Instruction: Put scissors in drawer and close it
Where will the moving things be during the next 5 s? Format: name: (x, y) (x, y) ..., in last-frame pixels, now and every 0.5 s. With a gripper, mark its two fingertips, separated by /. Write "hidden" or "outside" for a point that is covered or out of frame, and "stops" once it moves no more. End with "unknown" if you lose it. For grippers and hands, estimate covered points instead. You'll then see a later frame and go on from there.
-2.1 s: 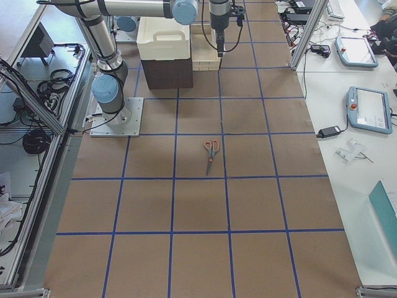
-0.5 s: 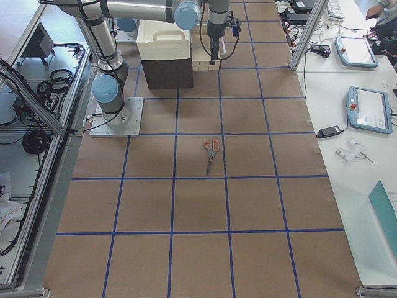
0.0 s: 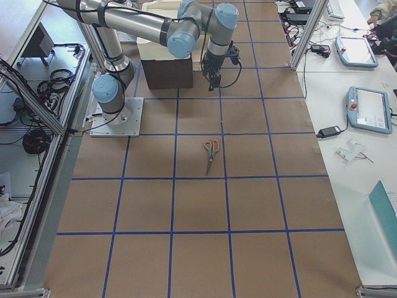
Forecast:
orange-handled scissors: (211, 155) (211, 155) (211, 155) (211, 155) (211, 155) (211, 155) (212, 155) (214, 156) (221, 146) (227, 120) (228, 89)
robot's right gripper: (205, 76)/(210, 90) (197, 110)/(208, 124) (194, 139)/(209, 148) (195, 149)/(211, 153) (202, 152)/(217, 154) (203, 154)/(217, 156) (207, 156)/(214, 156) (209, 156)/(216, 157) (216, 148)/(223, 149) (225, 119)/(232, 120) (225, 84)/(232, 85)

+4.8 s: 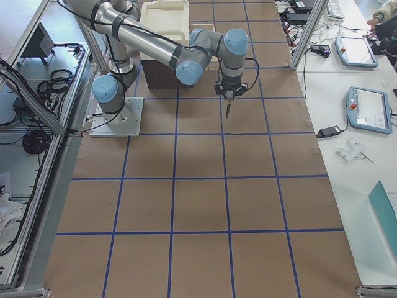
orange-handled scissors: (230, 99) (227, 74) (223, 50) (217, 45) (210, 39) (206, 35) (206, 36) (206, 39) (206, 44) stops
robot's right gripper: (226, 97)/(233, 98) (224, 69)/(230, 70) (221, 52)/(227, 53) (213, 42)/(219, 43) (205, 37)/(211, 38) (202, 38)/(208, 39) (204, 39)/(209, 39) (203, 39)/(208, 39) (202, 39)/(208, 40) (200, 40)/(213, 41) (206, 36)/(222, 37)

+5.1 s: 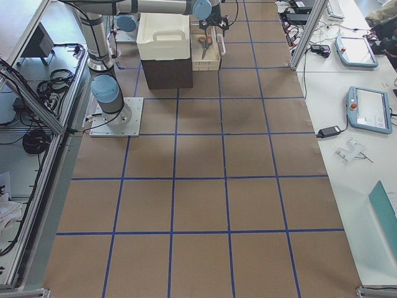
robot's left gripper: outside outside outside outside outside/(229, 6) (235, 21)/(235, 29) (231, 37)/(233, 45) (225, 38)/(227, 48) (222, 36)/(223, 46) (219, 36)/(220, 46) (216, 36)/(217, 46)
robot's right gripper: (208, 36)/(224, 36) (219, 37)/(235, 40) (210, 36)/(220, 44) (210, 31)/(211, 43) (212, 32)/(210, 45) (226, 37)/(225, 50) (222, 40)/(221, 53) (220, 40)/(219, 52) stops

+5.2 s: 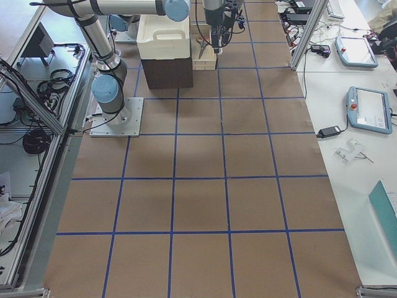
orange-handled scissors: (202, 46) (199, 46) (195, 46) (193, 46) (193, 46) (192, 46) (190, 46) (190, 46) hidden hidden hidden
wooden drawer with white handle: (203, 47) (199, 47) (196, 47) (193, 47) (193, 47) (192, 47) (190, 47) (189, 47) (186, 47) (184, 47) (182, 47)
robot's left gripper: (215, 36)/(217, 46) (211, 34)/(213, 45) (206, 35)/(208, 45) (204, 35)/(206, 46) (209, 31)/(212, 42) (209, 30)/(212, 40) (204, 31)/(207, 41) (200, 29)/(203, 40) (197, 28)/(200, 40) (194, 27)/(197, 39) (193, 27)/(196, 39)

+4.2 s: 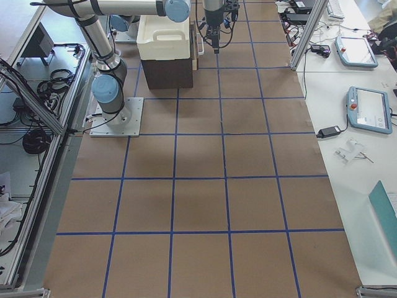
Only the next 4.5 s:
robot's left gripper: (196, 28)/(199, 39) (194, 27)/(197, 39) (193, 27)/(196, 39) (192, 27)/(195, 39) (193, 25)/(196, 37) (204, 27)/(208, 38) (217, 21)/(222, 30) (227, 8)/(230, 15) outside outside

